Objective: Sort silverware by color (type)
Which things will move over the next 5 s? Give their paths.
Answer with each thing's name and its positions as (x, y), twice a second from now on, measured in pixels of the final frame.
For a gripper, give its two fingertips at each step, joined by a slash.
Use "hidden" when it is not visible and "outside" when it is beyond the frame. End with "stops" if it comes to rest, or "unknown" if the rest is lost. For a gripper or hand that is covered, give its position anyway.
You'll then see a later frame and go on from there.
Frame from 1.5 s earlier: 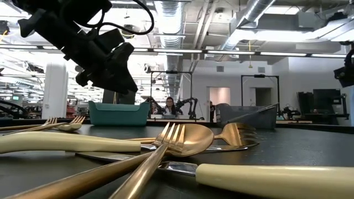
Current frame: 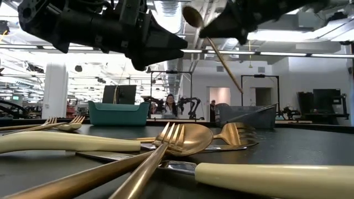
gold spoon: (211, 43) (194, 44) (178, 44) (152, 71) (126, 99) (113, 110) (111, 112) stops
left gripper: (188, 44)/(184, 54) (190, 44)/(187, 51) (192, 45)/(190, 49) (165, 67)/(163, 68) (138, 88)/(135, 87) (125, 93)/(122, 92) (121, 88)/(118, 87) (99, 105)/(97, 103) (84, 118)/(87, 115) (76, 126)/(82, 123) (71, 132)/(75, 128)
right gripper: (200, 37)/(201, 33) (184, 31)/(186, 26) (169, 25)/(170, 19) (185, 53)/(184, 47) (201, 80)/(198, 75) (198, 88)/(195, 82) (183, 83)/(179, 76) (154, 99)/(150, 94) (144, 108)/(141, 104) (147, 112)/(144, 108) (150, 117)/(147, 112)

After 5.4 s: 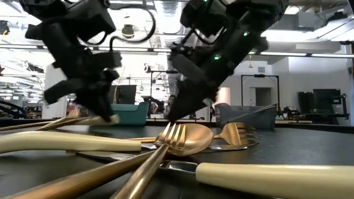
cream-handled knife: (95, 121) (141, 90) (185, 41) (188, 38) (186, 39) (197, 51) (216, 74) (235, 99) (247, 114) stops
gold fork: (69, 122) (109, 108) (166, 129) (171, 131) stops
gold fork: (55, 122) (77, 124) (87, 128) stops
gold fork: (32, 125) (46, 128) (36, 129) stops
left gripper: (109, 122)/(113, 118) (158, 62)/(160, 59) (187, 0)/(188, 0) (189, 0)/(190, 0) (189, 0)/(190, 0) (175, 33)/(176, 31) (168, 49)/(169, 46) (162, 58)/(164, 55) (157, 67)/(158, 65) (151, 76)/(153, 73) (150, 80)/(152, 77)
right gripper: (171, 122)/(168, 118) (220, 64)/(217, 60) (215, 46)/(213, 38) (192, 44)/(190, 35) (186, 40)/(184, 35) (199, 52)/(197, 49) (217, 69)/(216, 66) (237, 85)/(235, 83) (245, 96)/(243, 94) (234, 97)/(231, 95) (218, 98)/(215, 93)

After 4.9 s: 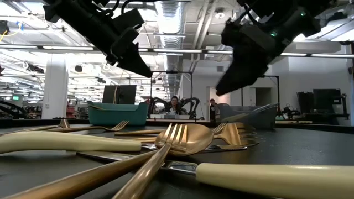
gold fork: (173, 131) (170, 131) (168, 131) (165, 125) (160, 111) (155, 96) (129, 75) (70, 46) (40, 50) (18, 64) (0, 73)
left gripper: (150, 78)/(152, 75) (151, 87)/(153, 85) (152, 97)/(153, 94) (154, 100)/(156, 98) (160, 96)/(162, 93) (165, 92)/(168, 89) (148, 79)/(150, 75) (95, 54)/(97, 50) (58, 60)/(60, 57) (26, 74)/(27, 71) (7, 84)/(7, 81)
right gripper: (218, 96)/(216, 90) (216, 110)/(213, 105) (214, 124)/(211, 120) (210, 124)/(206, 120) (203, 102)/(200, 98) (196, 80)/(193, 75) (193, 68)/(190, 63) (196, 72)/(193, 69) stops

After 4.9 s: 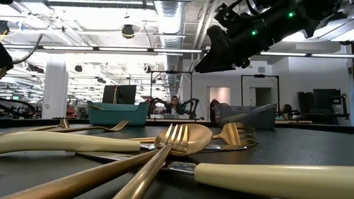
gold fork: (0, 74) (0, 71) (1, 68) stops
gold fork: (87, 128) (87, 128) (87, 128) (87, 128) (87, 128) (87, 128) (87, 128) (87, 128) (90, 128) (101, 128) (103, 128)
left gripper: (0, 86)/(0, 83) (33, 77)/(34, 74) (65, 69)/(69, 65) (94, 62)/(99, 57) (108, 67)/(113, 62) (114, 92)/(118, 89) (94, 106)/(97, 103) (97, 120)/(100, 118) (102, 131)/(106, 128) (116, 124)/(119, 122) (128, 117)/(131, 114)
right gripper: (197, 73)/(195, 70) (198, 75)/(195, 72) (199, 78)/(196, 74) (200, 80)/(196, 75) (203, 83)/(200, 77) (221, 90)/(218, 85) (241, 112)/(237, 108) (233, 106)/(230, 102) (232, 105)/(229, 101) (257, 117)/(253, 114) (342, 130)/(334, 125)

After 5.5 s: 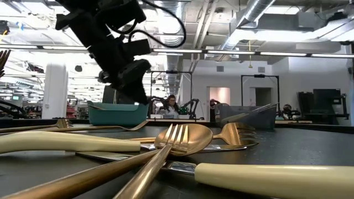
cream-handled knife: hidden hidden hidden hidden (340, 132) (292, 91) (281, 89) (271, 87) (260, 85) (259, 89) (257, 91)
right gripper: outside outside outside outside (353, 134)/(353, 130) (296, 94)/(291, 90) (285, 92)/(281, 88) (274, 90)/(271, 87) (263, 87)/(261, 85) (262, 91)/(260, 89) (259, 93)/(257, 91)

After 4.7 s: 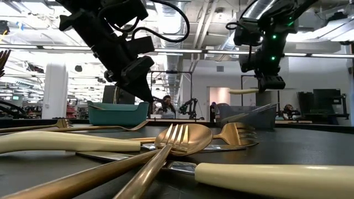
cream-handled knife: (259, 91) (256, 92) (253, 93) (251, 109) (251, 112) stops
gold fork: (198, 137) (198, 137) (198, 137) (198, 137) (198, 137) (198, 137) (198, 137) (198, 137) (198, 137) (198, 137) (196, 105)
left gripper: (152, 103)/(154, 101) (152, 103)/(154, 101) (152, 103)/(154, 101) (152, 103)/(154, 101) (152, 103)/(154, 101) (152, 103)/(154, 101) (159, 98)/(163, 95) (176, 72)/(179, 59) (160, 53)/(164, 46) (170, 62)/(173, 56) (197, 39)/(202, 27)
right gripper: (262, 92)/(259, 90) (257, 94)/(256, 92) (253, 96)/(252, 93) (251, 98)/(250, 95) (242, 97)/(240, 95) (229, 95)/(227, 92) (232, 72)/(228, 68) (243, 51)/(237, 45) (231, 114)/(228, 109) (252, 134)/(241, 128) (235, 103)/(231, 100)

